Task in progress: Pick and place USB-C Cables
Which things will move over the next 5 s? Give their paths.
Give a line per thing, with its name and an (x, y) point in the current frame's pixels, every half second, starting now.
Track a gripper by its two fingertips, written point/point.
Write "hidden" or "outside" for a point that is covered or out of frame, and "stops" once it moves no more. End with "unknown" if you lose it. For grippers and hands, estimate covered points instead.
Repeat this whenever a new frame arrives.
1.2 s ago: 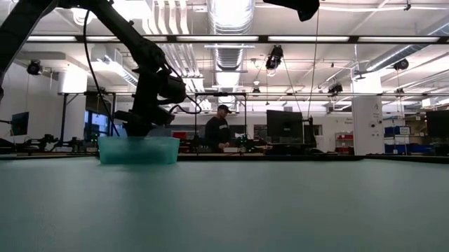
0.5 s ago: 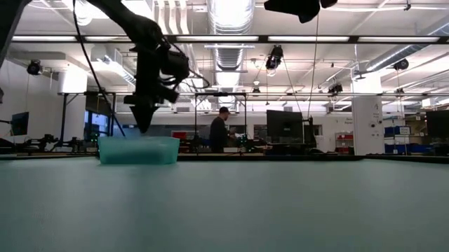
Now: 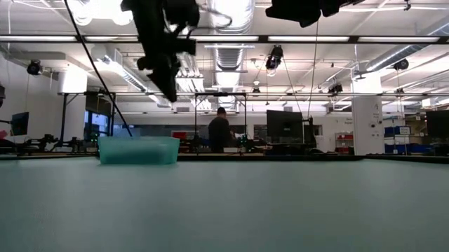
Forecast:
robot's left gripper: (172, 101)/(170, 103) (170, 94)/(166, 95) (137, 73)/(130, 71) (115, 66)/(113, 65) (110, 65)/(110, 64) (105, 69)/(105, 69) (106, 74)/(106, 74) stops
robot's right gripper: (272, 4)/(267, 13) (272, 24)/(269, 29) (291, 41)/(288, 44) (318, 38)/(314, 42) (338, 32)/(335, 36) (350, 34)/(348, 37) (354, 26)/(353, 28) (350, 34)/(349, 35) stops

